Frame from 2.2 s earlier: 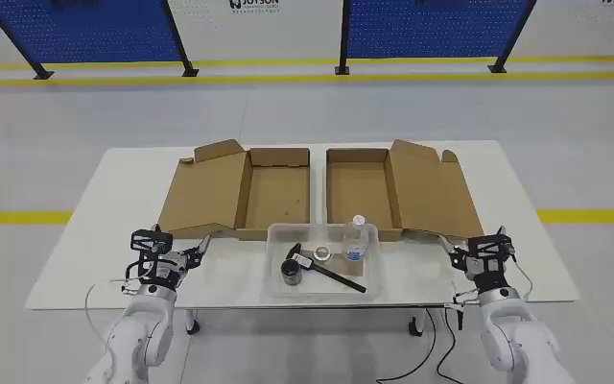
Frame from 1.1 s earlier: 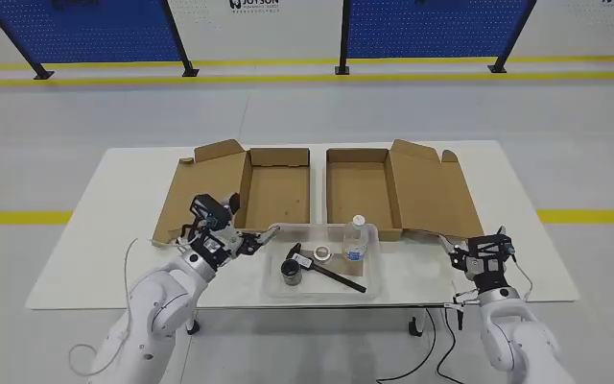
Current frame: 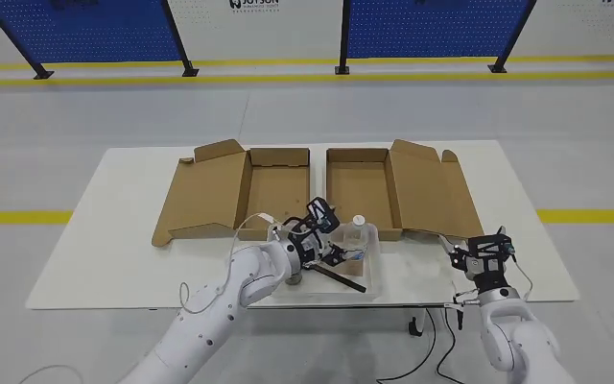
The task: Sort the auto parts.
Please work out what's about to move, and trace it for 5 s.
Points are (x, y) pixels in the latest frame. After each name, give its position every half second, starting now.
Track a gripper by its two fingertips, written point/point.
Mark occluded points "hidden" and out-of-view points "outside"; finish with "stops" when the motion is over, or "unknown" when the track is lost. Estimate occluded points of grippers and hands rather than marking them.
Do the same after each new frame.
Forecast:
clear plastic water bottle: (356, 240) (356, 240) (356, 240) (356, 240) (356, 240) (356, 240) (356, 240) (357, 239) (355, 235) (341, 224) (307, 213)
robot's left gripper: (329, 207)/(362, 255) (334, 207)/(368, 248) (341, 211)/(374, 252) (342, 211)/(375, 251) (340, 213)/(373, 252) (341, 213)/(372, 251) (344, 213)/(374, 250) (351, 217)/(369, 240) (350, 214)/(368, 237) (337, 200)/(356, 224) (297, 188)/(319, 210)

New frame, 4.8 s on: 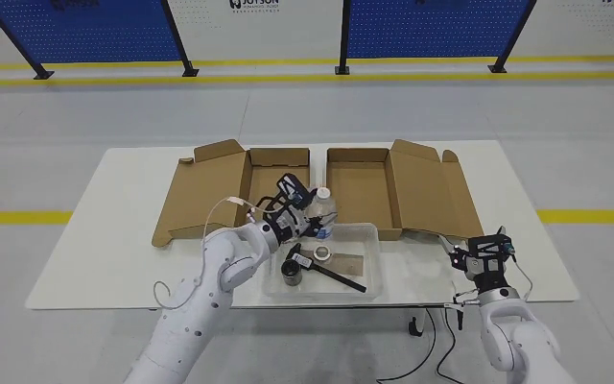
clear plastic water bottle: (323, 215) (282, 209) (269, 215) (262, 190) (260, 187) (261, 184) (259, 185) (258, 188) stops
robot's left gripper: (315, 191)/(336, 214) (270, 186)/(295, 206) (256, 192)/(280, 212) (247, 171)/(274, 185) (242, 168)/(270, 177) (245, 168)/(272, 175) (243, 168)/(269, 173) (242, 171)/(268, 174) (235, 169)/(280, 178) (229, 160)/(277, 171) (230, 172)/(280, 195)

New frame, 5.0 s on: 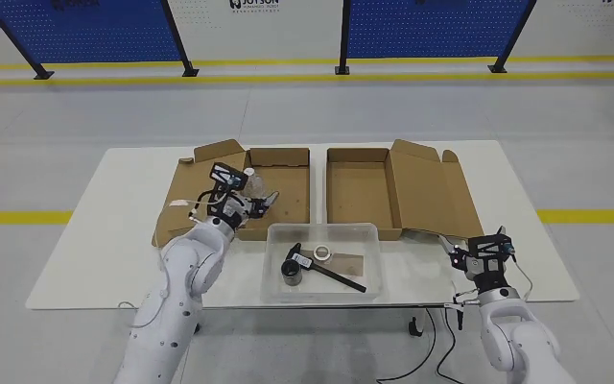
dark metal cylinder: (292, 273) (292, 273) (292, 273) (292, 273) (292, 273) (292, 273) (292, 273) (292, 273) (294, 273) (297, 270) (300, 263)
robot's left gripper: (230, 172)/(280, 195) (258, 214)/(297, 254) (275, 234)/(303, 283) (276, 231)/(304, 278) (285, 234)/(303, 275) (285, 245)/(295, 268) (288, 247)/(296, 268) (286, 251)/(293, 269) (291, 258)/(296, 271) (294, 262)/(295, 263) (296, 255)/(297, 256)

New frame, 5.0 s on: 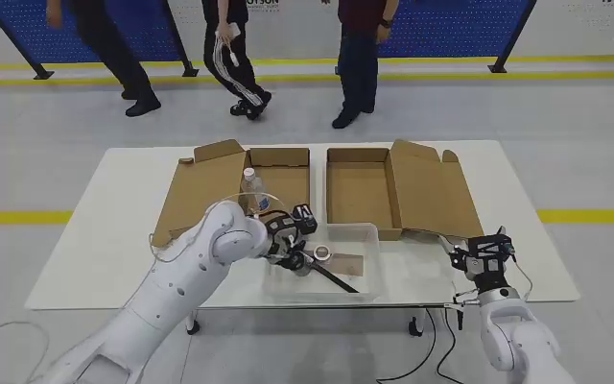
dark metal cylinder: (300, 263) (304, 258) (301, 245) (296, 216) (294, 210) (293, 205) (291, 203) (290, 206) (291, 209) stops
robot's left gripper: (296, 255)/(297, 256) (298, 249)/(299, 250) (293, 235)/(294, 237) (287, 207)/(288, 208) (292, 199)/(293, 200) (288, 196)/(288, 197) (286, 197)/(287, 197) (285, 200)/(286, 200) (285, 203)/(286, 204) (275, 191)/(297, 211) (279, 162)/(313, 191)

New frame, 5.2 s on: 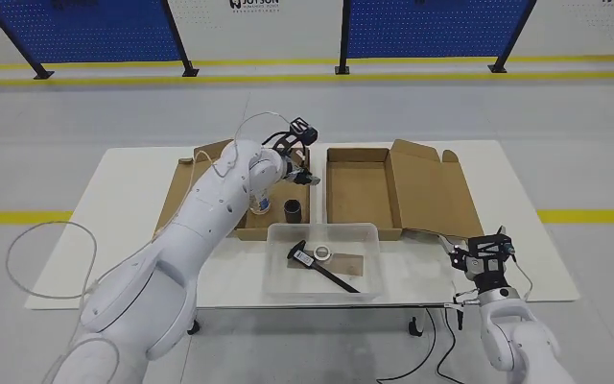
robot's left gripper: (285, 154)/(319, 184) (270, 154)/(313, 185) (190, 178)/(251, 193) (135, 221)/(200, 222) (134, 227)/(199, 228) stops
robot's right gripper: (439, 235)/(501, 228) (439, 235)/(501, 228) (439, 235)/(501, 228) (439, 235)/(501, 228) (439, 235)/(501, 228) (402, 226)/(462, 203) (346, 221)/(396, 185) (312, 227)/(356, 193) (304, 253)/(346, 220) (305, 253)/(346, 219) (297, 259)/(337, 221)

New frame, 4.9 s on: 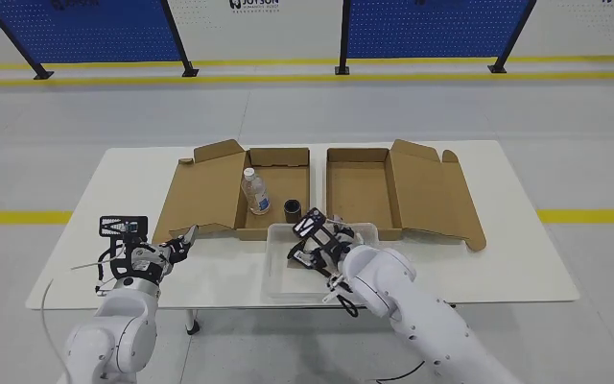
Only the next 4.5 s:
translucent plastic tray: (322, 261) (322, 261) (322, 261) (322, 261) (322, 261) (322, 263) (322, 265) (321, 267) (321, 271) (321, 275)
robot's right gripper: (301, 256)/(342, 219) (296, 263)/(332, 226) (306, 257)/(322, 241) (299, 264)/(314, 247) (293, 263)/(310, 246) (295, 264)/(311, 249) (295, 260)/(306, 250) (295, 257)/(307, 247) (298, 251)/(311, 242) (299, 240)/(311, 234)

